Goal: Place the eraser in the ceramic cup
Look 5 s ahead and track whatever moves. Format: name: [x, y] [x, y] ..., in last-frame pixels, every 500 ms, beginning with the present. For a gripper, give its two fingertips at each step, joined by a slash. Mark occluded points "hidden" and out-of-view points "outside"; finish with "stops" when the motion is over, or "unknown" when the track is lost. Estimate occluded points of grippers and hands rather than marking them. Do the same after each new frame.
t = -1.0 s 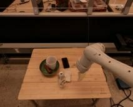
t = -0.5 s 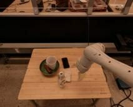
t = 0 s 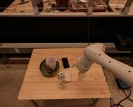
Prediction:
black rectangular eraser: [65, 63] [65, 63] [65, 63] [65, 63] [65, 63] [65, 63] [65, 63] [65, 63] [65, 63] [65, 63] [68, 59]
robot's right gripper: [73, 67]/[80, 80] [73, 67]/[80, 80] [73, 67]/[80, 80] [74, 65]/[79, 77] [76, 55]/[76, 65] [76, 53]/[75, 63] [72, 55]/[70, 65] [67, 58]/[64, 67] [67, 60]/[63, 68] [66, 61]/[62, 69] [69, 60]/[64, 67]

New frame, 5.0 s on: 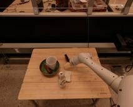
black rectangular eraser: [68, 59] [65, 62] [65, 62] [65, 62] [65, 61] [65, 58] [66, 55] [64, 54] [60, 54] [56, 55] [53, 56]
robot's right gripper: [69, 60]/[64, 67] [71, 58]/[66, 65] [70, 58]/[65, 65] [69, 58]/[64, 66] [68, 59]/[63, 66] [66, 61]/[64, 64] [67, 58]/[67, 58] [66, 56]/[66, 57] [64, 56]/[64, 57] [59, 58]/[59, 59] [54, 59]/[54, 63]

